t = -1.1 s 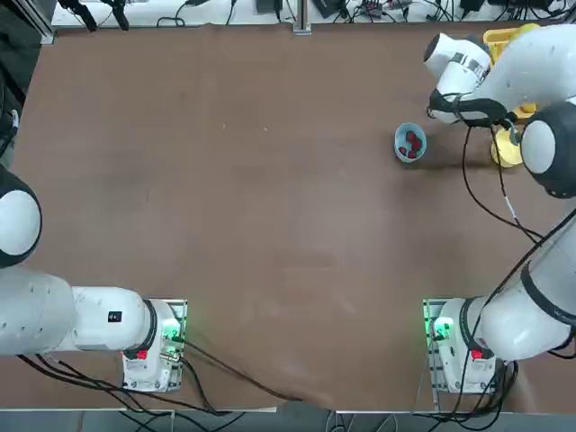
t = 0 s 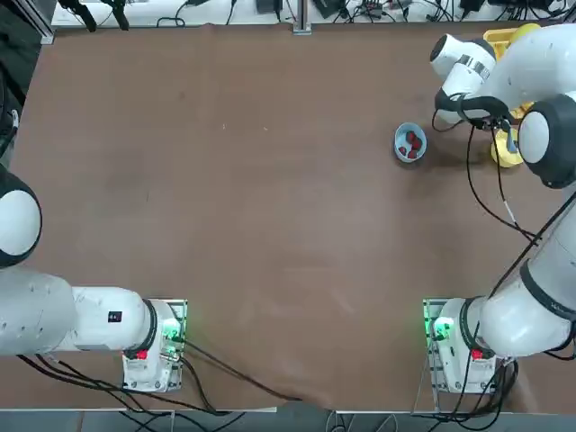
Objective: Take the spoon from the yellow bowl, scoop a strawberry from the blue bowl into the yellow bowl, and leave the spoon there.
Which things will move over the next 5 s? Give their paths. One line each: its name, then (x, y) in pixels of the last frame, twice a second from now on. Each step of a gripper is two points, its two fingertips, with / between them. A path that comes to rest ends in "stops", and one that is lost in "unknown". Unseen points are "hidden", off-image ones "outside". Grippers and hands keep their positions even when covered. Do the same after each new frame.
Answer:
light blue spoon: (510, 139) (509, 139) (515, 119) (509, 104) (506, 102) hidden hidden hidden hidden hidden (501, 148)
right gripper: (505, 131)/(512, 124) (504, 130)/(511, 124) (509, 112)/(517, 105) (505, 96)/(513, 88) (501, 103)/(508, 96) (498, 122)/(505, 116) (495, 134)/(502, 128) (490, 142)/(497, 135) (489, 145)/(495, 138) (484, 146)/(492, 137) (460, 129)/(475, 133)

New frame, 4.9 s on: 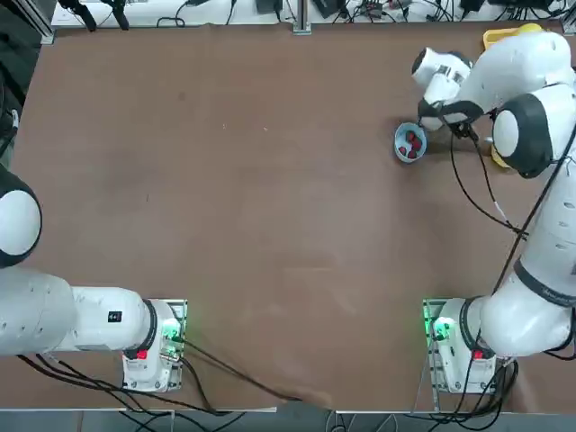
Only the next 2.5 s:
right gripper: (461, 137)/(477, 140) (456, 106)/(470, 112) (475, 83)/(506, 70) (495, 49)/(528, 44) (508, 25)/(539, 29) outside

